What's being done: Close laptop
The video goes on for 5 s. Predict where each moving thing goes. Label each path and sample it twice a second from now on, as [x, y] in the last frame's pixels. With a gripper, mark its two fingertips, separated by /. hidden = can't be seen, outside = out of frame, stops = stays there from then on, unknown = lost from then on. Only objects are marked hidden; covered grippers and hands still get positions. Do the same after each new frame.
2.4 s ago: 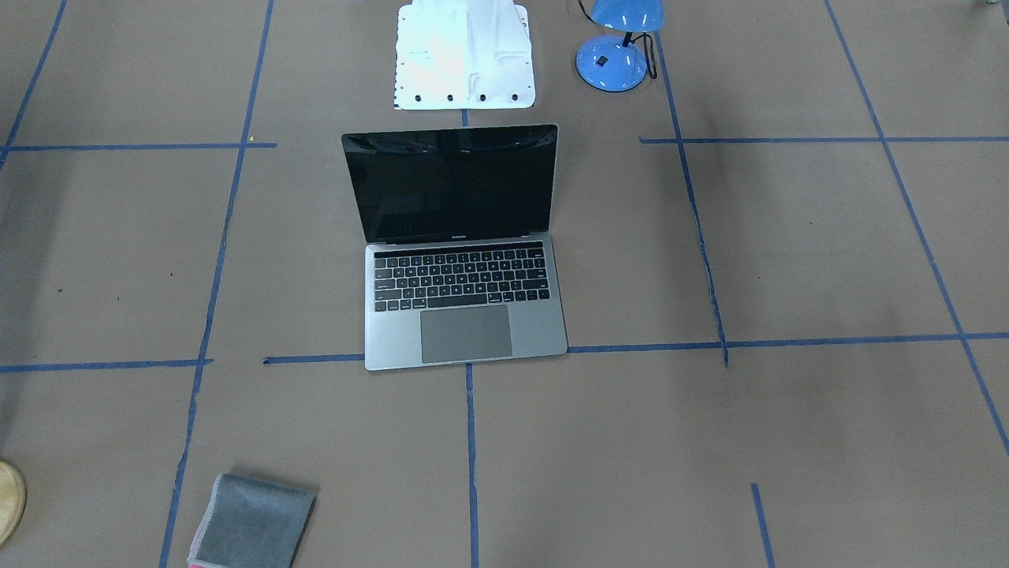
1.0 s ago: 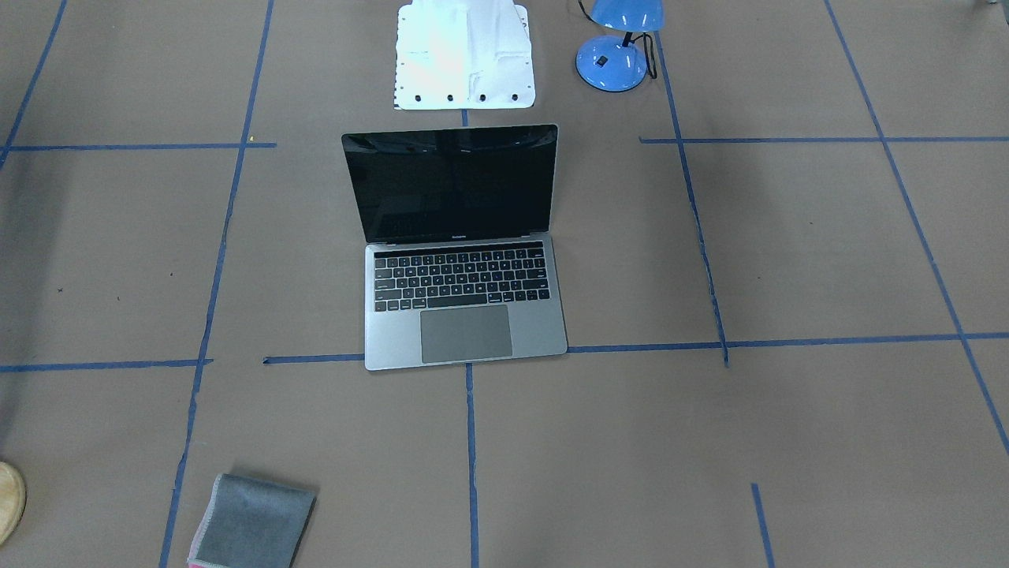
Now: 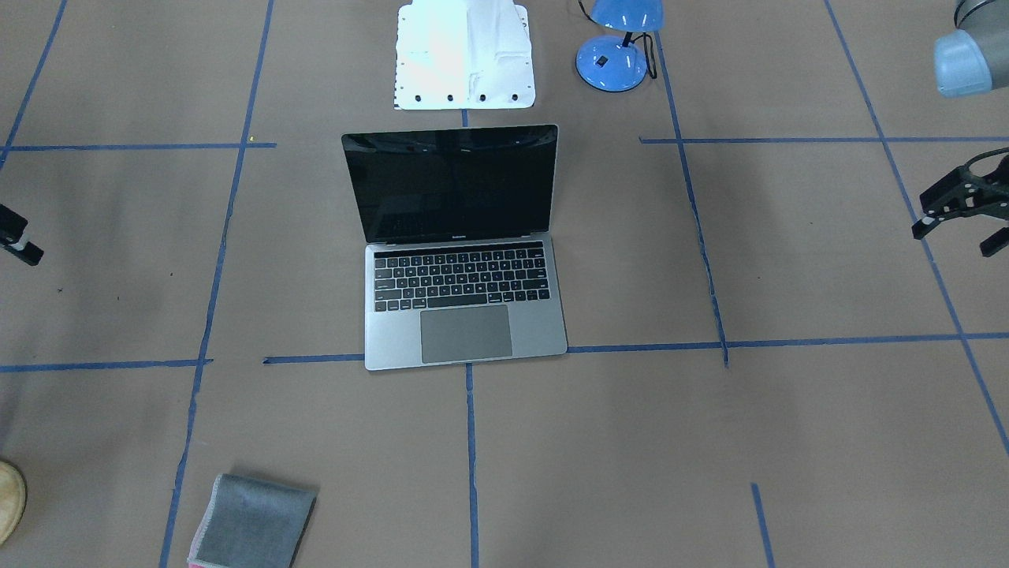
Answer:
robot's left gripper: [980, 252]/[917, 236] [859, 240]/[809, 222] [740, 188]/[698, 167] [679, 160]/[643, 140] [625, 139]/[623, 138] [577, 127]/[577, 127] [549, 126]/[548, 126] [545, 121]/[544, 121] [544, 121]/[544, 120] [547, 126]/[547, 126] [546, 142]/[546, 142]
robot's right gripper: [35, 259]/outside [159, 201]/[106, 213] [230, 140]/[181, 154] [284, 127]/[243, 137] [302, 130]/[298, 131] [329, 121]/[329, 121] [349, 121]/[349, 121] [352, 125]/[352, 125] [348, 138]/[348, 138] [344, 156]/[344, 156] [350, 179]/[350, 179]

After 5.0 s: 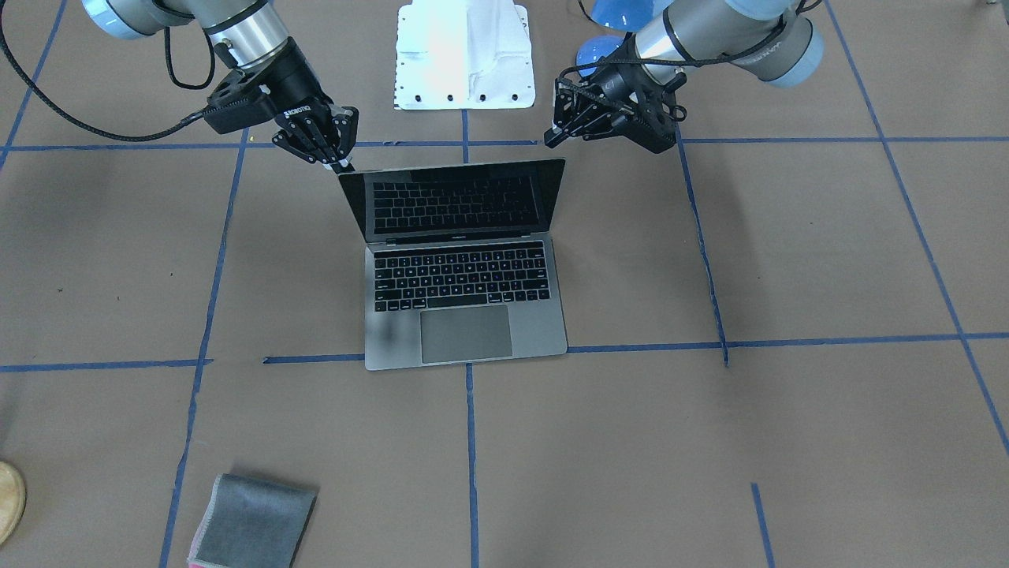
silver laptop: [459, 263] [460, 276] [462, 288] [464, 300] stops
robot's left gripper: [546, 143]/[546, 143] [542, 177]/[542, 177] [544, 216]/[543, 216] [554, 250]/[554, 250] [560, 293]/[559, 293] [560, 325]/[560, 325] [561, 328]/[559, 328] [635, 332]/[598, 335] [794, 299]/[729, 297] [999, 254]/[930, 243] outside
robot's right gripper: [350, 180]/[350, 180] [347, 208]/[347, 208] [345, 234]/[345, 234] [346, 264]/[346, 264] [352, 304]/[352, 304] [358, 333]/[358, 333] [361, 341]/[360, 341] [319, 349]/[284, 343] [163, 338]/[90, 338] outside outside

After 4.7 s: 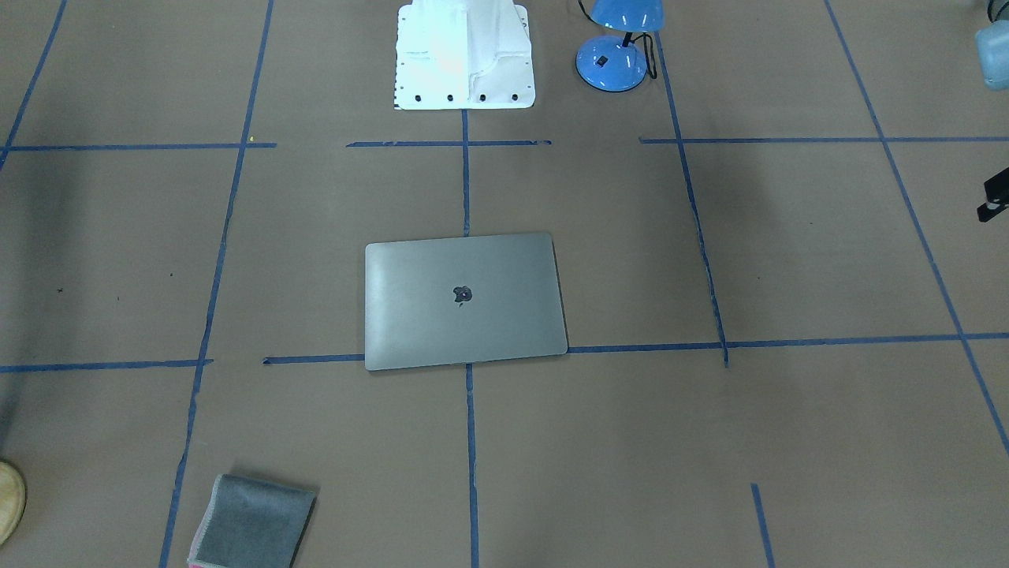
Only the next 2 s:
robot's left gripper: outside/[981, 218] outside outside stops

